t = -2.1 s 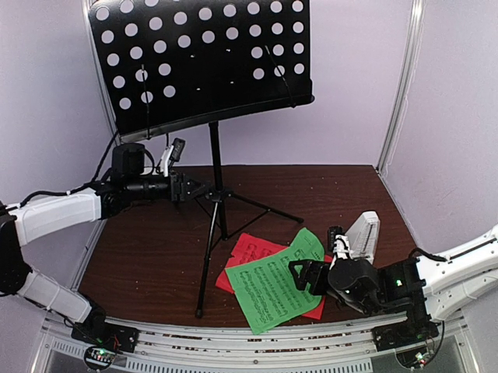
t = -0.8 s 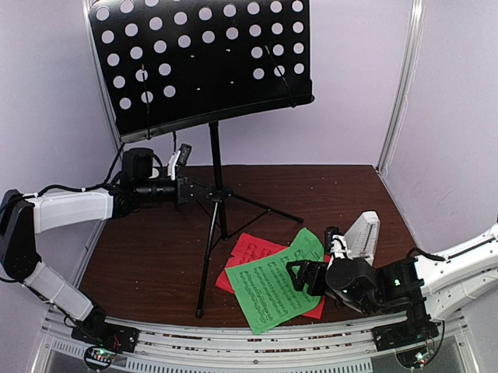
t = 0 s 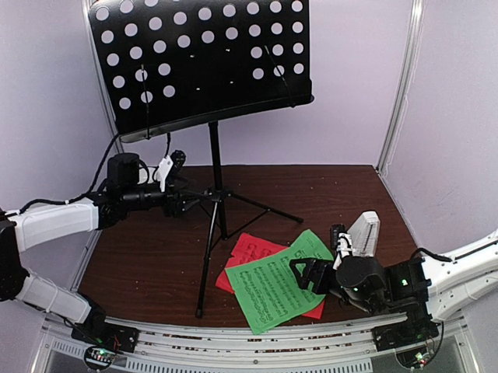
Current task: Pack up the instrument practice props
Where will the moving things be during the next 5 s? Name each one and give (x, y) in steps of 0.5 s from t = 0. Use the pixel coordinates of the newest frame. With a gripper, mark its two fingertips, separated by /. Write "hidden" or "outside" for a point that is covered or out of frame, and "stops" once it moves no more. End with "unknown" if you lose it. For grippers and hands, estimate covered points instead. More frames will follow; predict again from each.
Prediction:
left gripper: (202, 192)/(200, 201) (209, 198)/(206, 206) (210, 195)/(207, 203) (212, 194)/(209, 201) (213, 194)/(210, 200) (213, 194)/(211, 200) (208, 196)/(206, 201) (196, 200)/(193, 206) (184, 204)/(180, 211) (185, 217)/(181, 224) (195, 231)/(192, 237)
right gripper: (290, 262)/(301, 288) (288, 264)/(300, 291) (287, 266)/(298, 292) (285, 268)/(297, 293) (285, 268)/(296, 294) (285, 268)/(297, 293) (279, 256)/(290, 282) (259, 225)/(270, 249) (239, 193)/(249, 217) (221, 169)/(230, 190) (210, 151)/(219, 170)

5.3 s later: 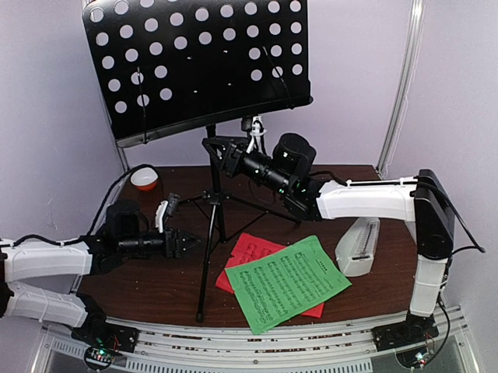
black perforated music stand: (200, 89) (198, 89) (192, 89) (183, 92) (177, 98) (175, 101) (177, 101) (179, 101) (184, 99) (199, 97) (220, 97)
red sheet music: (275, 275) (275, 275) (275, 275) (271, 283) (268, 289) stops
left gripper: (201, 239)/(198, 244) (214, 229)/(211, 235) (204, 228)/(200, 235) (195, 215)/(192, 222) (188, 214)/(185, 222) (189, 216)/(186, 224) (192, 215)/(189, 224) (195, 214)/(193, 225) (198, 214)/(198, 225) (205, 213)/(205, 224) (214, 213)/(215, 224)
right gripper: (204, 141)/(213, 159) (203, 140)/(211, 156) (195, 142)/(202, 153) (183, 153)/(191, 168) (174, 163)/(184, 179) (172, 168)/(182, 185) (172, 171)/(182, 188) (173, 174)/(182, 191) (178, 173)/(186, 191) (188, 169)/(195, 188) (202, 164)/(207, 184)

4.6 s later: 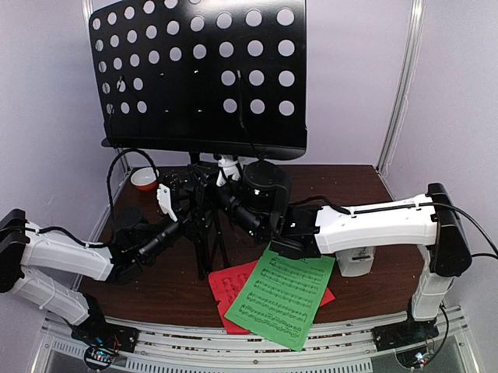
black perforated music stand: (203, 96) (225, 97) (230, 96) (248, 100) (243, 122) (236, 158) (230, 182) (228, 201) (226, 213) stops
left gripper: (206, 213)/(207, 224) (216, 213)/(217, 224) (220, 213)/(219, 225) (217, 214)/(215, 225) (206, 221)/(202, 231) (196, 236)/(190, 245) (195, 247)/(188, 256) (205, 245)/(196, 255) (208, 243)/(200, 252) (211, 215)/(205, 224) (164, 206)/(164, 218)
right gripper: (191, 168)/(198, 187) (205, 163)/(210, 183) (210, 164)/(213, 183) (224, 178)/(222, 198) (232, 202)/(233, 227) (240, 213)/(250, 244) (257, 214)/(265, 244) (286, 206)/(290, 237) (292, 210)/(298, 241) (294, 187)/(301, 216) (342, 185)/(342, 208)

